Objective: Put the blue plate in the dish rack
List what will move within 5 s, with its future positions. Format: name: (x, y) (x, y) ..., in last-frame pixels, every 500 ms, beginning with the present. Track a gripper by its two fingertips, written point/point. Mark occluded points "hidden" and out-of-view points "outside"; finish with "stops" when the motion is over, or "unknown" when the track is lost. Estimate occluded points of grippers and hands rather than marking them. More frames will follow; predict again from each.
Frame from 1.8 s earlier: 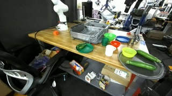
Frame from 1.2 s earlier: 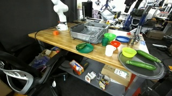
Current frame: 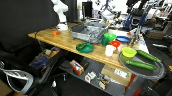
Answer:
gripper: (138, 9)/(128, 13) (140, 14)/(129, 17) (135, 16)/(125, 17) (135, 16)/(125, 17) (135, 16)/(125, 17) (134, 17)/(124, 18) (126, 20)/(117, 18) (124, 22)/(115, 19) (123, 28)/(117, 24) (123, 31)/(118, 28) (122, 31)/(118, 28)

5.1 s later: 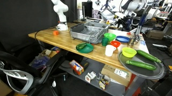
metal cup with utensils: (132, 42) (132, 42) (132, 42) (132, 42) (132, 42) (133, 42) (134, 42) (134, 43) (134, 43) (135, 44) (136, 44)
gripper: (122, 31)/(118, 28) (123, 34)/(119, 31) (121, 36)/(117, 33) (121, 37)/(116, 35) (121, 38)/(116, 36) (120, 39)/(115, 37) (118, 39)/(117, 38) (120, 40)/(117, 38) (121, 39)/(118, 38) (120, 39)/(119, 39) (119, 38)/(119, 38)

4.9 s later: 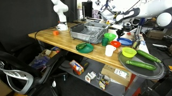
blue plate: (125, 42) (124, 41) (124, 39) (124, 38) (125, 36) (125, 33) (123, 31) (120, 28) (118, 26) (113, 26) (109, 24)
gripper: (119, 39)/(119, 38) (119, 37)/(119, 37) (119, 36)/(119, 35) (119, 34)/(119, 34) (120, 32)/(120, 32) (119, 29)/(119, 29) (120, 27)/(119, 27) (118, 23)/(118, 23) (113, 22)/(112, 22) (107, 22)/(107, 22) (104, 19)/(104, 19)

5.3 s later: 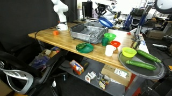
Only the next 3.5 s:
blue plate: (106, 23) (97, 23) (95, 26) (96, 26) (93, 27) (91, 30) (92, 34) (92, 34)
gripper: (99, 18)/(99, 18) (91, 18)/(91, 18) (90, 20)/(90, 20) (91, 20)/(91, 20) (90, 21)/(89, 21) (87, 24)/(87, 23) (90, 28)/(89, 27) (92, 25)/(88, 21)

